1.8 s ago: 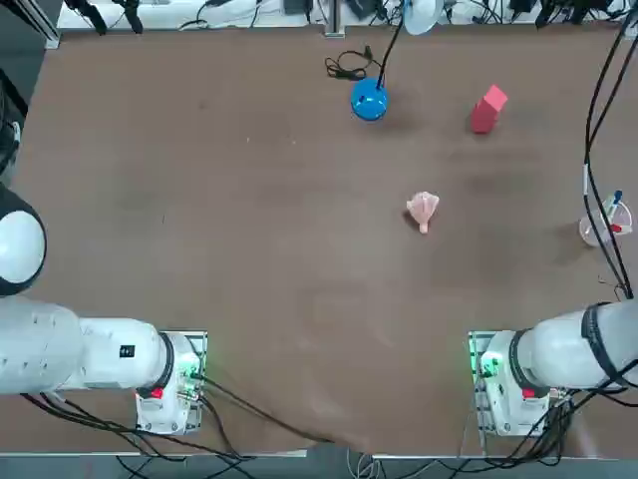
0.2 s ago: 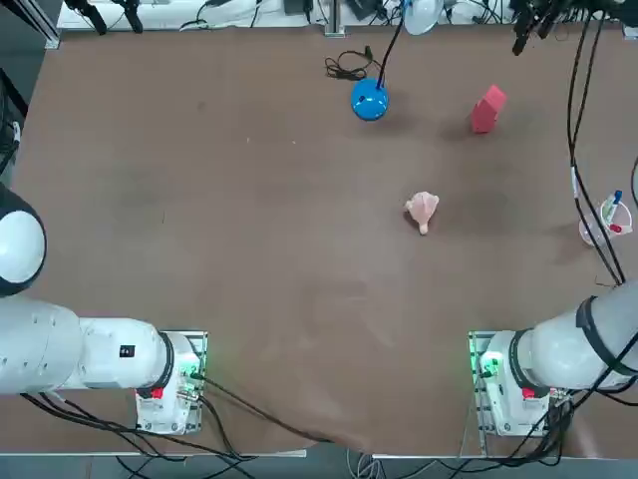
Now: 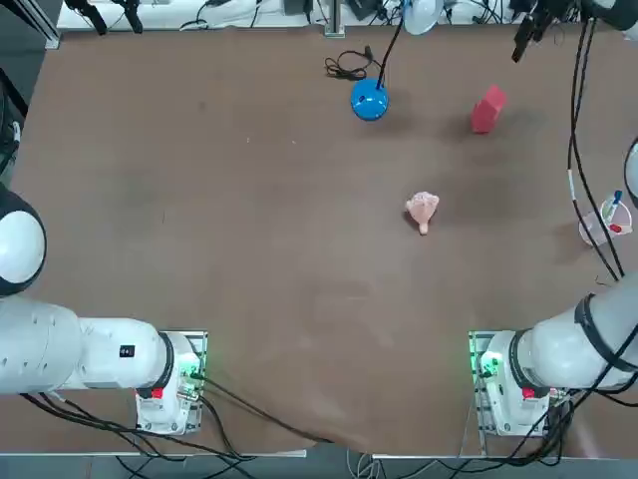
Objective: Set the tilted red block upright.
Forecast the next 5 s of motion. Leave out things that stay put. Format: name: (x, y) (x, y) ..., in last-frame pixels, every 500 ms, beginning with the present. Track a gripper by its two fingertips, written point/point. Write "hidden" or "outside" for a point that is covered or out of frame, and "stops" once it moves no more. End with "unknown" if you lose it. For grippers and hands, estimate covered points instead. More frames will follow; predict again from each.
right gripper: (515, 61)/(536, 41) (503, 84)/(517, 61) (486, 96)/(499, 74) (485, 99)/(498, 77) (484, 102)/(497, 79) (487, 104)/(498, 81) (489, 107)/(498, 84) (488, 109)/(497, 86) (489, 110)/(497, 87) stops

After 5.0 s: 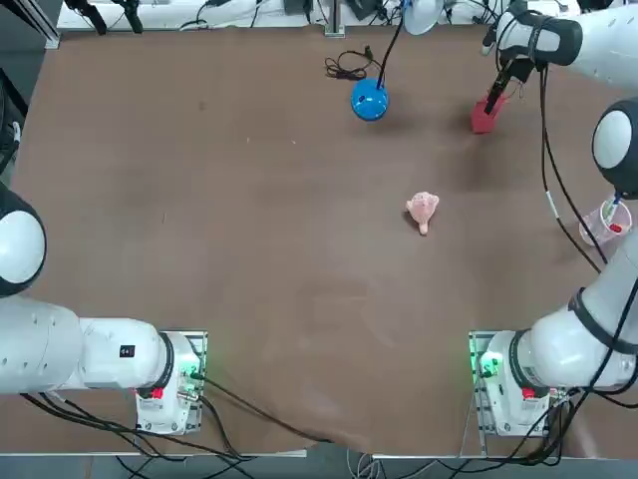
right gripper: (487, 114)/(496, 91) (488, 108)/(501, 88) (488, 102)/(506, 86) (487, 98)/(508, 87) (483, 96)/(506, 92) (483, 95)/(506, 91) (482, 96)/(505, 92) stops

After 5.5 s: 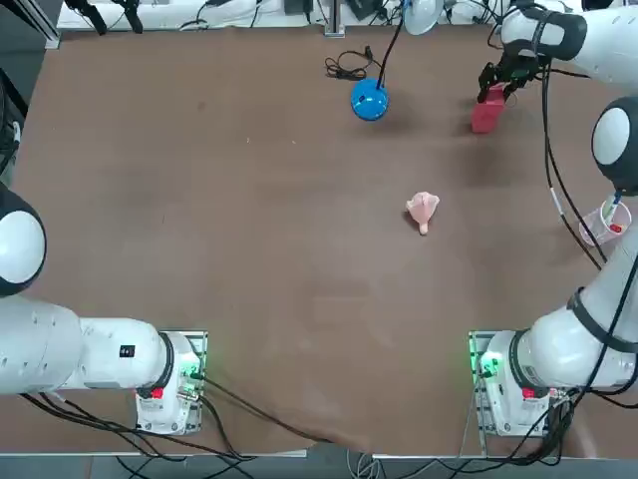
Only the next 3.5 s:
right gripper: (480, 102)/(504, 99) (480, 100)/(505, 98) (489, 77)/(515, 76) (500, 55)/(528, 54) (509, 33)/(532, 33) (512, 21)/(534, 23) (512, 21)/(537, 25) (511, 22)/(532, 28)

